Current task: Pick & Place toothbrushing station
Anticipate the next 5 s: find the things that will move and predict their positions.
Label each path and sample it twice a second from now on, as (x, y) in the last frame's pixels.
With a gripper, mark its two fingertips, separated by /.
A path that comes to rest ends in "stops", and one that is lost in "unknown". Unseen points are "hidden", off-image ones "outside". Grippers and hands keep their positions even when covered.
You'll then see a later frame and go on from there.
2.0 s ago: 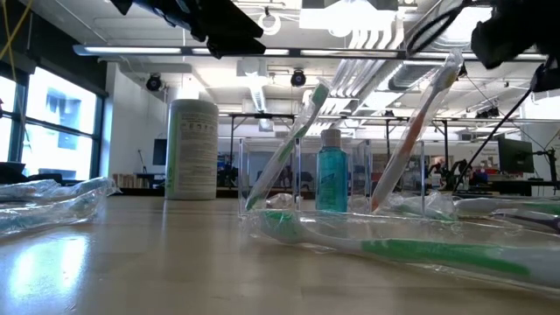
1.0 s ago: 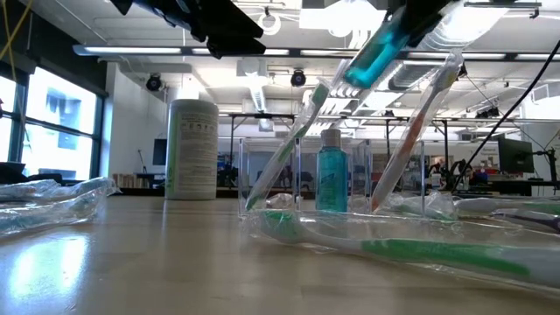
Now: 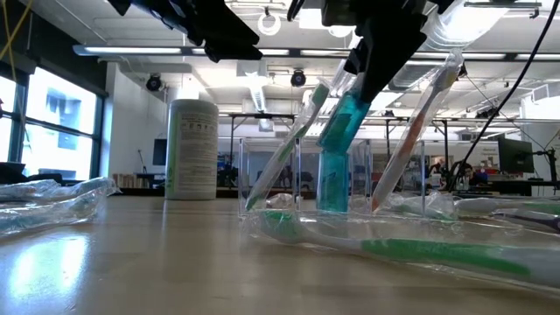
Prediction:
blue sanitizer bottle: (347, 116) (347, 129) (350, 154) (355, 162) (358, 171) stops
clear acrylic organizer: (332, 179) (332, 179) (344, 179) stops
robot's left gripper: (261, 56)/(257, 40) (261, 57)/(256, 41) (261, 57)/(256, 41) (261, 57)/(256, 41) (260, 58)/(255, 43) (261, 57)/(256, 42) (236, 48)/(229, 30) (210, 82)/(202, 67) (155, 124)/(146, 110) (98, 168)/(102, 162) (80, 195)/(85, 199)
robot's right gripper: (364, 101)/(359, 106) (363, 119)/(358, 124) (366, 137)/(361, 142) (367, 136)/(360, 142) (370, 112)/(363, 120) (376, 48)/(370, 60) (414, 13)/(413, 18) (445, 27)/(445, 28) (443, 46)/(443, 46) (437, 71)/(437, 71) (436, 70)/(436, 70)

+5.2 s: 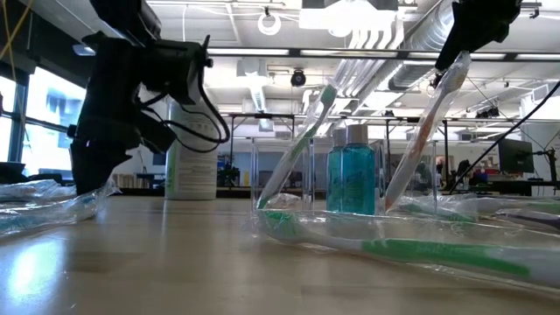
wrapped blue toothbrush: (44, 191) (42, 189) (110, 171) (240, 82) (272, 61) (274, 76) (272, 91) (271, 96) (271, 99) (266, 111) (263, 119)
robot's left gripper: (74, 205)/(75, 211) (77, 213)/(76, 213) (178, 167)/(178, 167) (296, 39)/(297, 39) outside (300, 26)/(300, 25) (293, 46)/(294, 46) (291, 49)/(291, 49) (292, 48)/(292, 47) (281, 54)/(281, 54) (279, 59)/(279, 58)
robot's right gripper: (437, 69)/(437, 69) (436, 68)/(436, 68) (436, 80)/(436, 80) (443, 72)/(443, 72) (445, 56)/(445, 56) (442, 50)/(442, 50) (444, 64)/(444, 64) stops

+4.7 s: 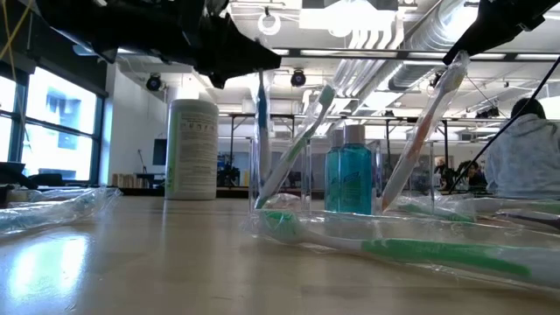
wrapped blue toothbrush: (263, 119) (263, 119) (263, 119) (266, 121) (283, 130) (291, 134) stops
robot's left gripper: (279, 61)/(279, 60) (279, 58)/(279, 58) (279, 60)/(279, 57) (278, 62)/(278, 58) (284, 50)/(283, 35) (288, 45)/(288, 30) (287, 52)/(286, 38) (285, 59)/(284, 45) stops
robot's right gripper: (443, 62)/(443, 62) (443, 62)/(443, 62) (441, 61)/(441, 61) (441, 60)/(441, 60) (441, 60)/(441, 61) (479, 90)/(479, 90) (536, 94)/(526, 100) outside/(540, 154) outside/(542, 189) outside/(555, 217) outside/(556, 229)

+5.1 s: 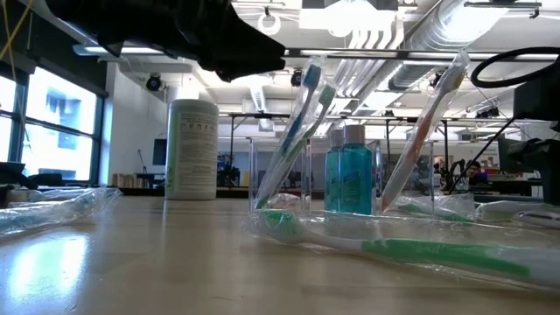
wrapped orange toothbrush: (422, 132) (422, 132) (422, 132) (422, 132) (410, 141) (407, 144) (407, 144) (406, 144) (403, 146) (399, 149) (398, 151)
wrapped green and white toothbrush: (541, 211) (541, 211) (537, 210) (526, 163) (535, 69) (512, 13) (475, 8) (436, 31) (401, 54) (387, 67) (378, 70)
robot's left gripper: (284, 63)/(283, 50) (283, 66)/(282, 54) (283, 66)/(282, 53) (283, 66)/(282, 53) (283, 67)/(281, 54) (283, 68)/(280, 56) (284, 64)/(282, 51) (284, 64)/(282, 51) (283, 65)/(282, 53) (284, 64)/(282, 51) (294, 4)/outside
robot's right gripper: outside/(556, 229) outside/(558, 228) outside (558, 182)/(555, 182) (525, 40)/(520, 41) outside outside outside (392, 37)/(390, 38) (375, 51)/(373, 52) (371, 53)/(369, 54)

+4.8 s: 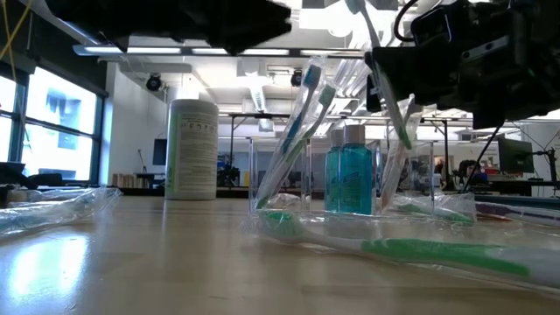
wrapped green and white toothbrush: (381, 70) (374, 70) (374, 70) (374, 70) (374, 70) (369, 70) (366, 72) (367, 107) (366, 125) (365, 127) (364, 122)
robot's left gripper: (291, 23)/(289, 9) (321, 8)/outside (366, 17)/(372, 0) (370, 23)/(373, 16) (370, 25)/(370, 24) (365, 26)/(365, 25) (362, 25)/(362, 24) (370, 65)/(370, 64) (368, 77)/(369, 72) (371, 83)/(374, 64) (376, 53)/(378, 24)
robot's right gripper: (372, 52)/(370, 53) (366, 56)/(363, 58) (369, 54)/(366, 56) (369, 55)/(365, 57) (368, 58)/(362, 62) (375, 50)/(356, 63) outside outside outside outside/(431, 5) outside/(429, 8)

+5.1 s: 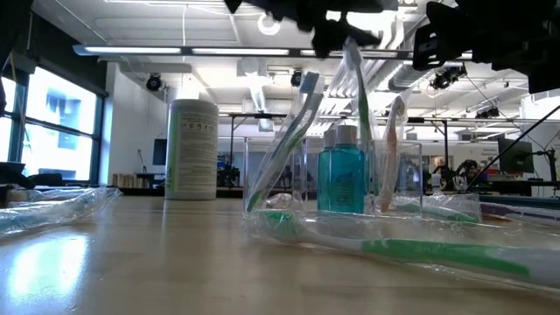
wrapped green and white toothbrush: (364, 118) (361, 147) stops
robot's left gripper: (380, 37)/(381, 5) outside (113, 20)/outside outside outside outside outside outside outside (18, 173)/outside outside
robot's right gripper: outside/(429, 6) outside outside outside outside outside outside outside outside/(429, 2) outside/(427, 4) outside

